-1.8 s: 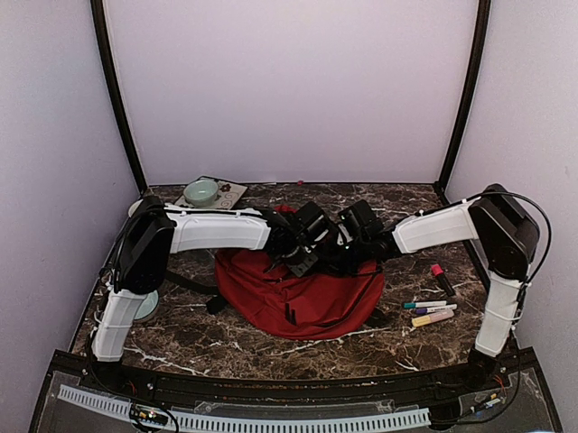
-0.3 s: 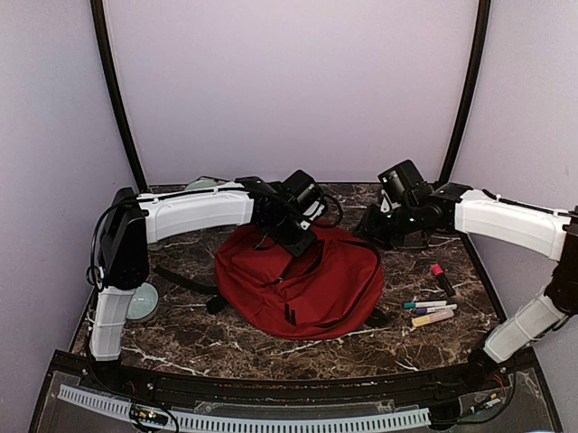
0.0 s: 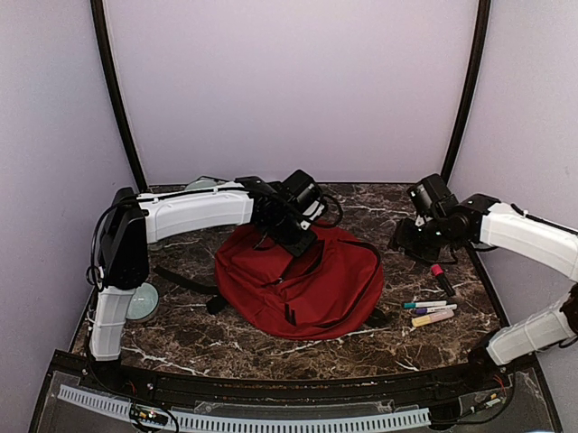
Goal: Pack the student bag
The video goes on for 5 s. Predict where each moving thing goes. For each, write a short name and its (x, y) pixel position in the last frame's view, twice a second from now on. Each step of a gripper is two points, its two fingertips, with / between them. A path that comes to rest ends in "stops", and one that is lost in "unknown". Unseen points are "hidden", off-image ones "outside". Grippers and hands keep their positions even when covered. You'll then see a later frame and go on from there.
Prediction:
black highlighter with pink cap: (443, 280) (443, 280) (442, 280) (434, 279) (428, 278) (425, 278) (419, 264) (397, 233) (360, 216) (339, 219) (333, 213)
robot's left gripper: (302, 248)/(303, 248) (303, 248)/(303, 249) (303, 249)/(304, 249) (303, 249)/(304, 249) (303, 249)/(304, 249) (302, 248)/(306, 251) (298, 238)/(312, 246) (300, 216)/(327, 229) (320, 195)/(341, 195) (329, 211)/(343, 207) (333, 215)/(337, 214)
robot's right gripper: (390, 244)/(410, 255) (422, 258)/(448, 269) (427, 273)/(452, 283) (432, 275)/(439, 278) (420, 273)/(435, 280) (422, 281)/(429, 284) (414, 274)/(420, 276) (396, 228)/(402, 230) (358, 226)/(364, 222) (337, 230)/(343, 225) (331, 230)/(341, 222)

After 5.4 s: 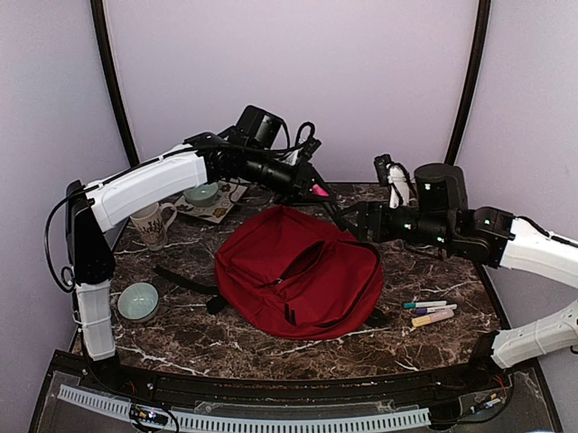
black highlighter with pink cap: (331, 207) (327, 178) (330, 171) (334, 166) (354, 174) (356, 225) (335, 258) (324, 259) (316, 260) hidden hidden
robot's left gripper: (328, 201)/(333, 199) (329, 167)/(332, 162) (329, 167)/(331, 163) (329, 163)/(332, 157) (291, 199)/(315, 183) (240, 203)/(275, 205) (221, 192)/(256, 196) (216, 188)/(251, 191) (215, 187)/(251, 190) (211, 184)/(247, 187) (210, 183)/(246, 186)
robot's right gripper: (338, 214)/(364, 212) (345, 190)/(352, 204) (346, 178)/(346, 186) (347, 176)/(346, 179) (372, 180)/(373, 183) (361, 227)/(362, 230) (341, 260)/(343, 263) (331, 261)/(333, 264) (316, 260)/(318, 263) (302, 253)/(310, 263) (314, 260)/(321, 265)

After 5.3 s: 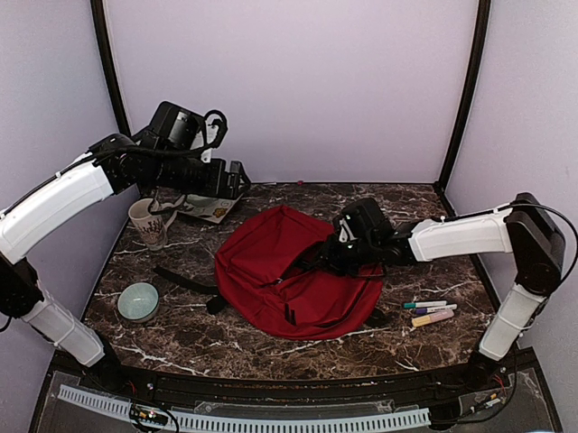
white marker with purple cap: (436, 309) (436, 309) (436, 309) (436, 309) (436, 309) (436, 309) (436, 309) (436, 309) hidden hidden (422, 297)
robot's left gripper: (213, 182)/(248, 185) (213, 182)/(248, 185) (216, 185)/(251, 189) (216, 184)/(252, 188) (227, 181)/(262, 183) (233, 184)/(267, 185) (227, 189)/(261, 190) (225, 189)/(258, 190) stops
robot's right gripper: (310, 263)/(315, 265) (305, 267)/(306, 268) (299, 267)/(301, 267) (315, 248)/(323, 251) (367, 244)/(387, 250) (410, 288)/(432, 303) (424, 310)/(441, 327) (420, 314)/(433, 325) (417, 313)/(432, 325) (419, 318)/(430, 325) (422, 320)/(429, 324)

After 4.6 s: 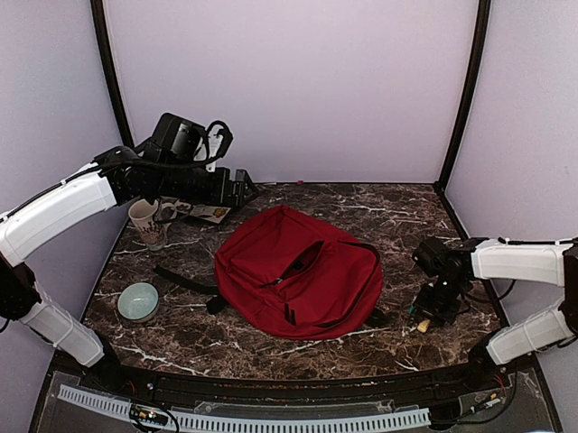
pale highlighter with yellow cap: (431, 315) (431, 314) (423, 259) (364, 220) (328, 226) (320, 260) (316, 281) (315, 273) (314, 262) (310, 256) (307, 257)
robot's left gripper: (223, 192)/(256, 193) (221, 191)/(255, 193) (235, 187)/(268, 189) (287, 188)/(308, 185) (298, 202)/(316, 197) (269, 197)/(298, 198) (251, 194)/(282, 196) stops
robot's right gripper: (421, 320)/(429, 324) (423, 319)/(430, 322) (414, 263)/(421, 267) (360, 223)/(367, 223) (327, 240)/(333, 237) (315, 284)/(322, 281) (319, 293)/(326, 291) (315, 283)/(322, 281) (313, 271)/(320, 271) (305, 263)/(312, 264) (295, 263)/(305, 268)

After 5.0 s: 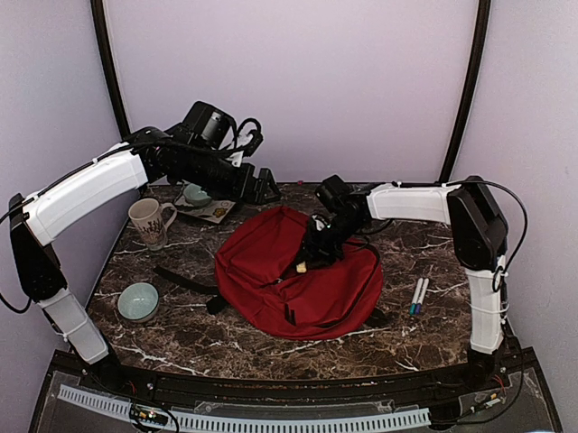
robot's right gripper: (295, 263)/(305, 268) (285, 258)/(295, 266) (279, 256)/(288, 263) (291, 258)/(302, 264) (291, 266)/(302, 271) (283, 262)/(293, 267) (284, 259)/(293, 264) (292, 245)/(301, 250) (370, 234)/(384, 237) (432, 281)/(445, 287) (421, 294)/(431, 298)

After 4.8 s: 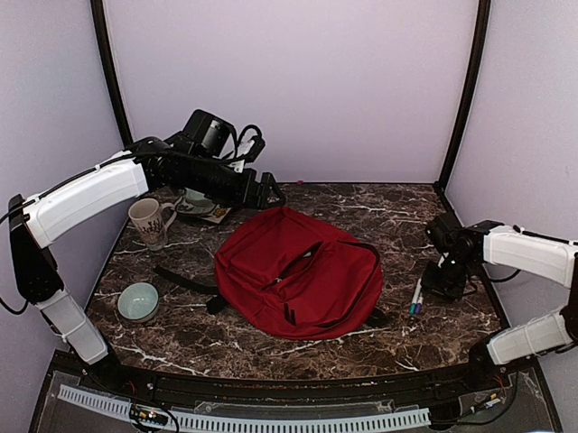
white marker with purple cap: (422, 297) (422, 297) (422, 297) (425, 296) (419, 265) (380, 234) (341, 226) (324, 221) (322, 207) (319, 174) (316, 161)
robot's left gripper: (256, 202)/(285, 202) (256, 202)/(285, 202) (260, 197)/(289, 197) (260, 197)/(289, 198) (261, 196)/(289, 196) (274, 188)/(298, 184) (312, 202)/(325, 195) (327, 201)/(329, 199) (327, 194)/(329, 193) (312, 149)/(313, 146) (311, 150)/(312, 146)
robot's right gripper: (424, 293)/(436, 299) (421, 293)/(430, 296) (420, 299)/(424, 300) (423, 300)/(426, 301) (420, 271)/(423, 272) (386, 234)/(388, 236) (336, 229)/(336, 230) (323, 231)/(323, 231) (320, 219)/(327, 223) (339, 178)/(345, 189) (331, 175)/(333, 182)

